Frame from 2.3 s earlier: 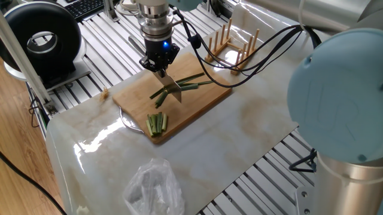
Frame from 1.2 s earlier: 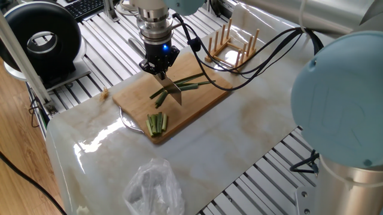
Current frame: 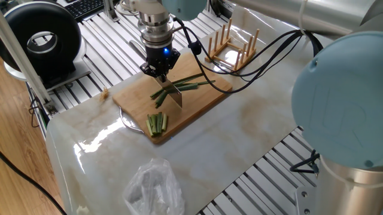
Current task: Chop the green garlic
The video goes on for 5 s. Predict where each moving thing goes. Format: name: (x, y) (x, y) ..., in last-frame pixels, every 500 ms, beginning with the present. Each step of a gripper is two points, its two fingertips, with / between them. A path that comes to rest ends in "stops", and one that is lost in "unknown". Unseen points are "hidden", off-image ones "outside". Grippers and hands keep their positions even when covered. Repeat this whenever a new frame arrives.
steel cleaver: (162, 79) (162, 81) (161, 82) (161, 83) (160, 81) (160, 80) (158, 78) (157, 77) (156, 76) stops

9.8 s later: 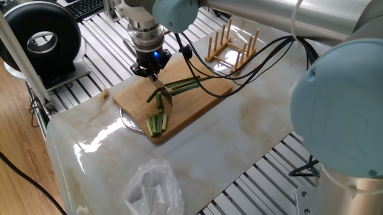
steel cleaver: (152, 79) (153, 80) (153, 80) (153, 81) (154, 81) (154, 81) (155, 82) (157, 82) (158, 84) stops
gripper: (154, 80)/(155, 80) (155, 80)/(155, 80) (155, 81)/(155, 80) (154, 82)/(155, 82) (156, 82)/(156, 82) (155, 82)/(156, 82) (156, 83)/(157, 83) (159, 83)/(159, 83) (162, 84)/(162, 84) stops

